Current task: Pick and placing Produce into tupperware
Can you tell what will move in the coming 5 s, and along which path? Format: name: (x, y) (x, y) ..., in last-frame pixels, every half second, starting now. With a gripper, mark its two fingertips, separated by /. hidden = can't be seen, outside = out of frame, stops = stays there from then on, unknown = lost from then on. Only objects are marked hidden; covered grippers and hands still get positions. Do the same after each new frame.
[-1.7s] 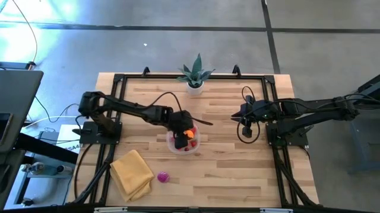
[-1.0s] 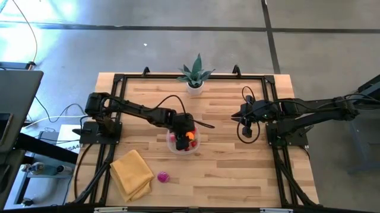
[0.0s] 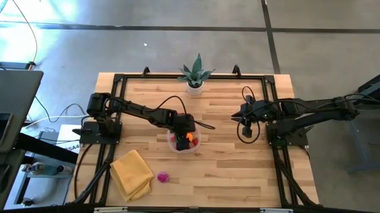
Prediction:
robot's left gripper: (190, 133)/(190, 143) (184, 126)/(186, 136) (173, 114)/(175, 124) (167, 114)/(168, 124) (161, 128)/(163, 138) (152, 146)/(157, 155) (151, 149)/(156, 158) (161, 159)/(165, 168) (160, 173)/(166, 181) (157, 169)/(164, 178) (159, 172)/(164, 182)

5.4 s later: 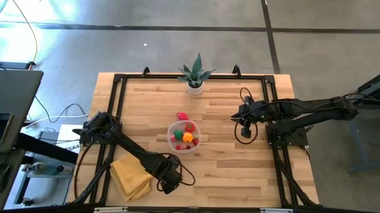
robot's left gripper: (161, 171)/(166, 181) (159, 175)/(165, 185) (155, 177)/(160, 187) (149, 177)/(153, 188) (149, 178)/(154, 188) (159, 165)/(163, 175) (158, 170)/(163, 180) (154, 168)/(160, 177) (156, 169)/(159, 181) (148, 169)/(154, 180) (151, 169)/(154, 180)

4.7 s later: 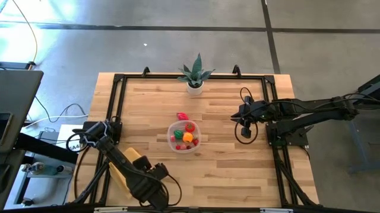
robot's left gripper: (149, 170)/(154, 181) (151, 169)/(154, 181) (150, 171)/(154, 182) (155, 172)/(159, 183) (156, 171)/(160, 183) (153, 172)/(157, 182) (157, 171)/(162, 182) (160, 171)/(165, 181) (164, 169)/(170, 178) (163, 166)/(171, 178) (163, 166)/(171, 177)

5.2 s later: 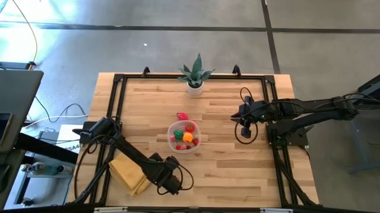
robot's left gripper: (163, 166)/(171, 178) (161, 167)/(170, 179) (162, 167)/(170, 178) (161, 167)/(170, 179) (163, 167)/(170, 177) (162, 167)/(169, 176) (162, 168)/(169, 176) (163, 168)/(169, 176) (164, 167)/(170, 174) (176, 146)/(183, 155) (180, 134)/(187, 141)

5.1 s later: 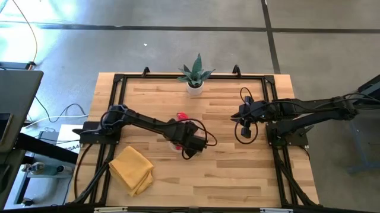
robot's left gripper: (180, 134)/(186, 141) (178, 136)/(184, 143) (178, 138)/(184, 145) (179, 138)/(185, 145) (179, 137)/(186, 145) (180, 122)/(187, 130) (184, 108)/(193, 111) (178, 106)/(188, 107) (178, 111)/(188, 111) (176, 118)/(188, 114) (175, 119)/(188, 114)

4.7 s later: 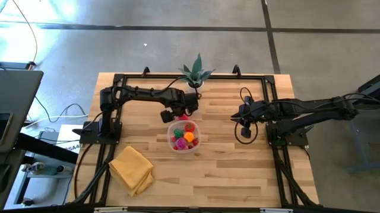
pink-red toy fruit: (182, 117) (182, 117) (182, 117) (182, 117) (182, 117) (183, 117) (183, 118) (183, 114) (182, 111) (182, 124) (182, 135)
robot's left gripper: (175, 119)/(188, 113) (176, 119)/(189, 114) (176, 121)/(189, 115) (177, 120)/(188, 115) (179, 122)/(186, 118) (178, 121)/(185, 118) (178, 121)/(185, 117) (178, 120)/(185, 117) (177, 113)/(185, 111) (176, 127)/(184, 125) (178, 135)/(187, 133)

